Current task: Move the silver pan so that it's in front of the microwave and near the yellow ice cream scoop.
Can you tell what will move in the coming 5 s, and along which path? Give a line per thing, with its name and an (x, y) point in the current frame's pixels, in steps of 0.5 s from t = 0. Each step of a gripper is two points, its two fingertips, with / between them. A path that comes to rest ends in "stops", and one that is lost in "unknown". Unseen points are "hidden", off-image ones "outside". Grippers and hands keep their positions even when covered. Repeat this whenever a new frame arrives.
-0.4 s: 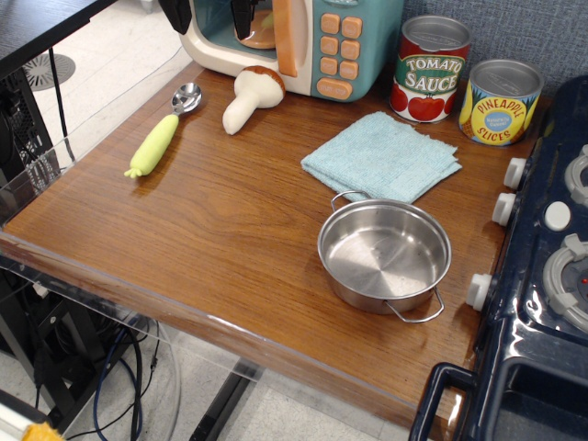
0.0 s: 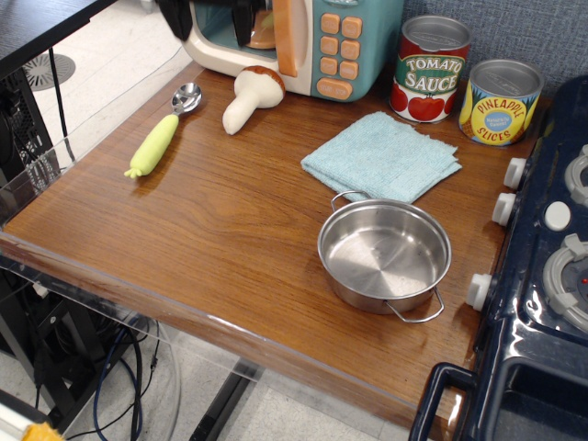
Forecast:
silver pan: (385, 256) (385, 256) (385, 256) (385, 256) (385, 256) (384, 254) (377, 244) (320, 189) (229, 137) (185, 175) (187, 194)
black gripper: (184, 40)/(243, 46) (216, 113)/(280, 118) (248, 185)/(317, 189) (273, 237)/(340, 245) (288, 265)/(351, 276) (310, 263)/(336, 269) (308, 248)/(325, 253) (256, 198)/(267, 202) (175, 152)/(185, 154) (129, 182)/(142, 188) (131, 204)/(144, 209)

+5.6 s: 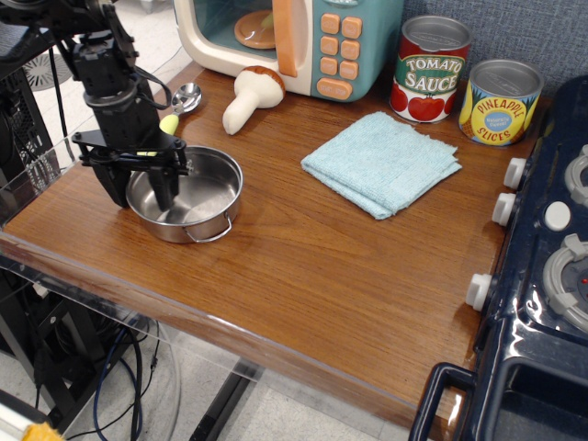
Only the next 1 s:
black gripper: (122, 206)/(165, 211) (107, 158)/(165, 166) (108, 126)/(169, 135)

